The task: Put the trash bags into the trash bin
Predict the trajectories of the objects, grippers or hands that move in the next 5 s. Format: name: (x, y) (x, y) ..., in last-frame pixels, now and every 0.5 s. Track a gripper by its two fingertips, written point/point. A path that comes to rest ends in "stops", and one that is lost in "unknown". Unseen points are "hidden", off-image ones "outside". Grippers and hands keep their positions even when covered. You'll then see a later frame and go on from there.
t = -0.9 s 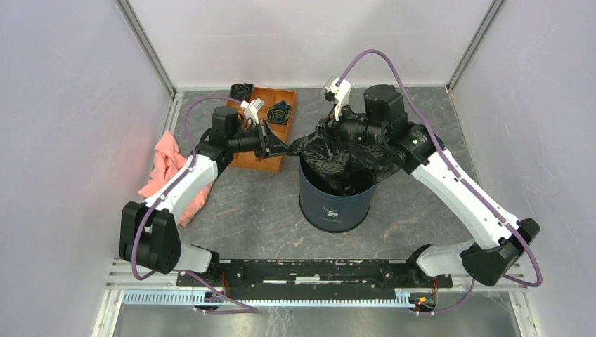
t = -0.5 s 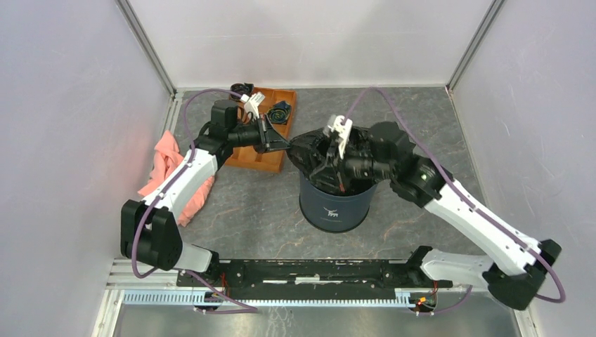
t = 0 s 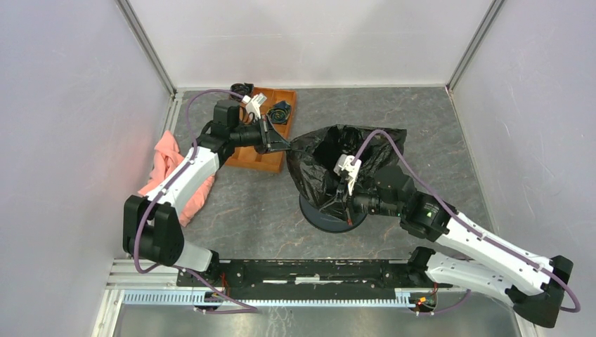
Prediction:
robot's left gripper: (292, 147)/(292, 147) (293, 154)/(293, 154) (292, 155)/(292, 155) (293, 155)/(293, 155) (293, 157)/(293, 157) (293, 157)/(293, 157) (291, 168)/(291, 168) (297, 174)/(297, 174) stops
robot's right gripper: (320, 210)/(320, 210) (336, 216)/(345, 202) (366, 158)/(392, 148) (351, 157)/(373, 150) (371, 161)/(374, 159) (384, 187)/(384, 187) (382, 198)/(382, 198) (375, 200)/(392, 197) (367, 184)/(396, 171) (344, 132)/(361, 124) (347, 134)/(353, 131)

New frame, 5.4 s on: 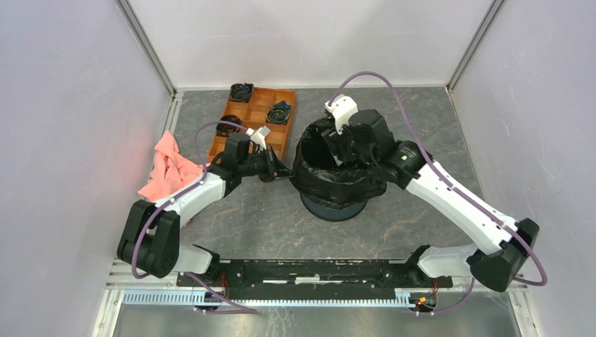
black trash bag: (339, 162) (339, 162) (339, 162) (339, 162) (339, 162) (342, 166) (345, 171) (388, 172) (424, 178) stops
dark blue trash bin: (336, 169) (336, 169) (336, 169) (336, 169) (336, 169) (339, 173) (343, 178) (386, 179) (420, 184) stops
robot's left gripper: (294, 175)/(294, 175) (296, 173)/(296, 173) (297, 174)/(297, 174) (297, 174)/(297, 174) (288, 175)/(298, 171) (275, 178)/(291, 174) (271, 178)/(288, 175) (271, 180)/(288, 177) (271, 182)/(287, 181) (275, 182)/(291, 181) (258, 136)/(275, 143)
robot's right gripper: (332, 147)/(348, 135) (330, 176)/(335, 171) (322, 145)/(333, 137) (323, 145)/(335, 136) (326, 173)/(341, 159) (345, 199)/(361, 185) (344, 187)/(364, 171) (398, 195)/(425, 187) (420, 193)/(450, 192) (414, 165)/(446, 165) (427, 143)/(466, 133)

